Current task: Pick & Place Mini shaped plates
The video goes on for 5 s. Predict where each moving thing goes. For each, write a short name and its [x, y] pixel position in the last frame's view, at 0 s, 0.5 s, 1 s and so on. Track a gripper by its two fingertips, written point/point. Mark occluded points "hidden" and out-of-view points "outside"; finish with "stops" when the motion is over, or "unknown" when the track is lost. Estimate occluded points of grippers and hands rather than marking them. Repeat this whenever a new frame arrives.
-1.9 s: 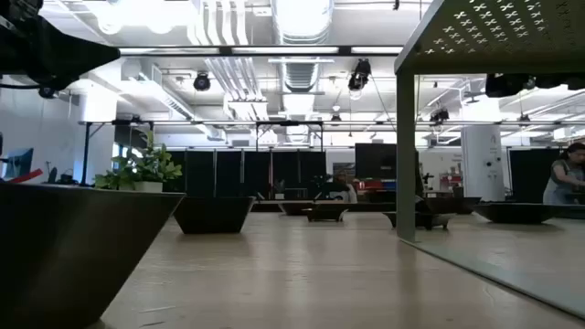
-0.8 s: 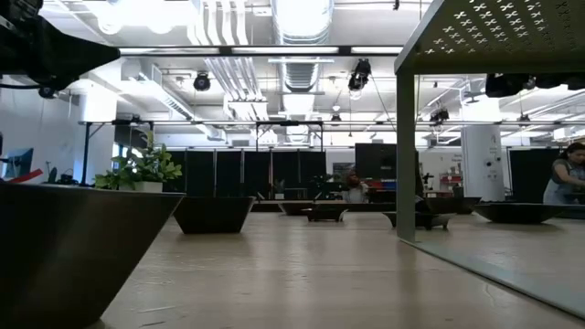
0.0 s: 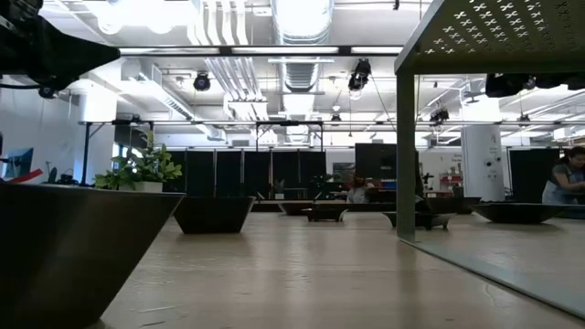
robot's left gripper: [116, 52]/[116, 52] [116, 52]/[116, 52] [116, 52]/[116, 52] [113, 42]/[113, 42] [122, 40]/[122, 40] [124, 39]/[124, 39] [149, 55]/[149, 55] [174, 106]/[174, 106] [185, 116]/[185, 116] [193, 131]/[193, 131] [199, 155]/[200, 154]
robot's right gripper: [471, 74]/[471, 74] [472, 72]/[472, 72] [478, 27]/[478, 27] [474, 31]/[474, 31] stops

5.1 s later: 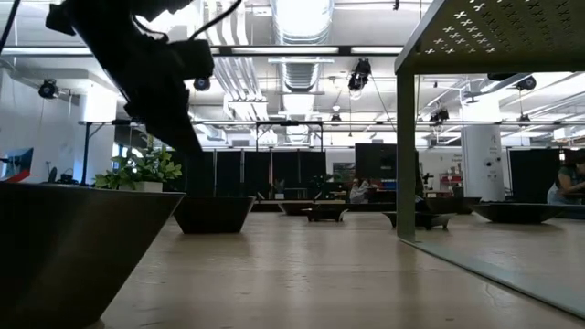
black square mini bowl: [214, 215] [214, 215] [214, 215] [217, 215] [233, 203] [249, 149] [266, 94] [285, 92] [315, 88] [315, 77] [313, 76]
robot's left gripper: [199, 161]/[200, 160] [201, 184]/[204, 184] [197, 204]/[199, 204] [193, 212]/[194, 212] [198, 198]/[198, 198] [222, 136]/[222, 136] [241, 97]/[241, 97] [261, 94]/[261, 94] [293, 88]/[293, 88] [291, 76]/[291, 76] [288, 75]/[288, 75]
robot's right gripper: [471, 34]/[471, 34] [471, 35]/[471, 35] [471, 35]/[471, 35] [471, 35]/[471, 35] [471, 35]/[471, 35] [470, 35]/[470, 35] [457, 50]/[457, 50] [462, 30]/[462, 30] [421, 25]/[421, 25] [380, 45]/[380, 45] [357, 63]/[357, 63]

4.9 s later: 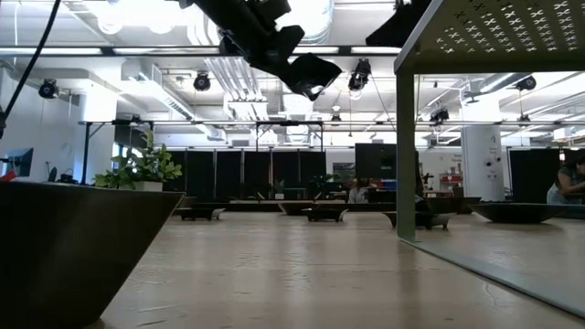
black square mini bowl: [314, 76] [311, 76] [310, 77] [311, 78] [314, 75] [316, 71] [318, 66] [319, 63] [319, 63] [324, 64] [331, 66]
robot's left gripper: [289, 75]/[289, 75] [287, 75]/[287, 75] [287, 76]/[287, 76] [287, 75]/[287, 75] [290, 73]/[290, 73] [296, 65]/[296, 65] [297, 63]/[297, 63] [297, 62]/[298, 63] [295, 62]/[300, 62] [296, 60]/[302, 60] [293, 41]/[300, 39]
robot's right gripper: [361, 58]/[361, 58] [347, 69]/[347, 69] [345, 60]/[345, 60] [342, 66]/[346, 70] [332, 70]/[336, 73] [334, 71]/[337, 74] [335, 72]/[336, 73] [336, 73]/[336, 73] [336, 73]/[336, 73] [339, 76]/[339, 76] [345, 83]/[345, 83]

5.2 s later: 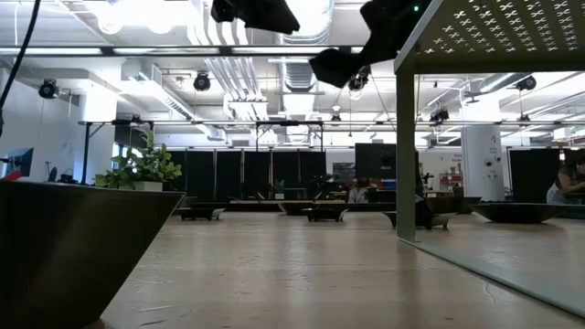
black square mini bowl: [335, 67] [374, 42] hidden hidden hidden hidden hidden hidden hidden hidden hidden
robot's left gripper: [289, 27]/[295, 25] [276, 15]/[282, 13] [275, 18]/[281, 16] [275, 18]/[281, 16] [275, 17]/[281, 16] [275, 17]/[281, 15] [275, 17]/[281, 16] [286, 19]/[289, 16] [286, 21]/[289, 18] [285, 21]/[288, 19] [276, 37]/[279, 33]
robot's right gripper: [352, 76]/[352, 76] [384, 56]/[384, 56] [466, 29]/[466, 29] outside outside outside outside outside outside outside outside

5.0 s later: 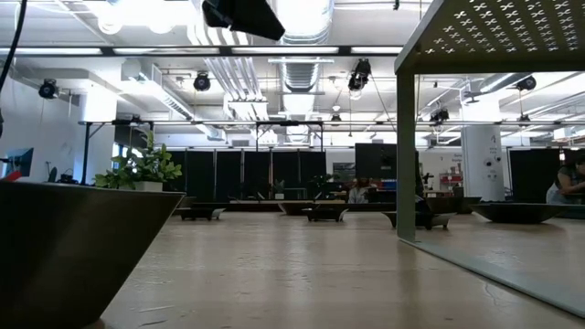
black shallow oval mini plate: [517, 213] [517, 213] [517, 213] [517, 213] [517, 213] [517, 213] [516, 213] [512, 213] [509, 212] [498, 203] [479, 170]
robot's right gripper: outside outside [458, 46]/[462, 49] [486, 112]/[491, 113] [499, 172]/[505, 173] [504, 200]/[511, 201] [506, 216]/[513, 217] [506, 221]/[512, 222] [503, 223]/[508, 224] [505, 224]/[505, 224] [472, 194]/[472, 194]

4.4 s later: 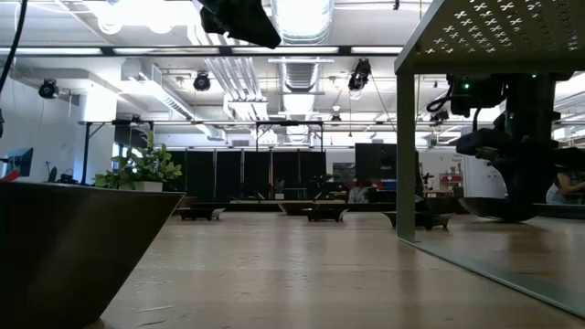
black shallow oval mini plate: [502, 209] [483, 177] [464, 145] hidden hidden hidden hidden hidden hidden hidden hidden
robot's right gripper: [505, 225]/[505, 225] [478, 200]/[478, 200] [459, 160]/[459, 160] [452, 99]/[452, 99] [498, 52]/[498, 52] [575, 15]/[575, 15] outside outside outside outside outside

